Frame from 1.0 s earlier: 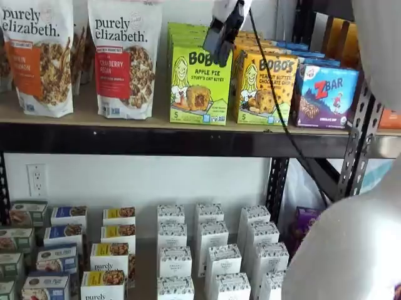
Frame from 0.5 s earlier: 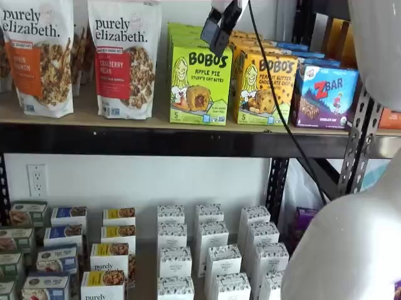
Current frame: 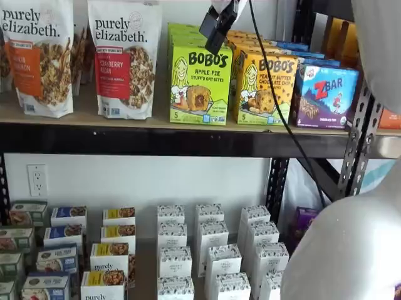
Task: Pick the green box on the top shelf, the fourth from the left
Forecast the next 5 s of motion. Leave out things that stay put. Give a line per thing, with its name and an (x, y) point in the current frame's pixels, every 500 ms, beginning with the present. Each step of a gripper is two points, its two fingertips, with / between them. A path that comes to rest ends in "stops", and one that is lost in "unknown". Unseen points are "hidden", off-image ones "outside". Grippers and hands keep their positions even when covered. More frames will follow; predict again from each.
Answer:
white gripper with black fingers: (212, 52)/(204, 34) (214, 52)/(207, 35) (216, 59)/(209, 41) (218, 65)/(211, 46) (218, 69)/(210, 50) (217, 73)/(210, 54) (216, 77)/(209, 58) (218, 79)/(211, 59) stops

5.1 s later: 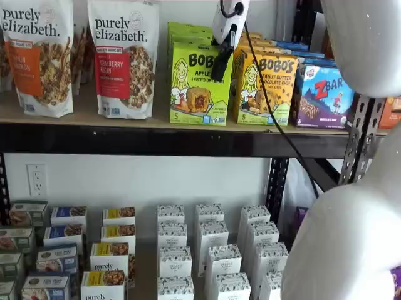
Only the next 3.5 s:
green Bobo's apple pie box: (200, 84) (201, 84) (201, 83) (202, 83) (204, 82) (209, 82) (215, 83) (227, 92)
white gripper with black fingers: (216, 81)/(211, 61) (214, 79)/(212, 69) (214, 78)/(212, 69) (215, 77)/(213, 68) (217, 76)/(215, 67) (222, 74)/(220, 65) (229, 75)/(227, 66) (242, 83)/(239, 73)

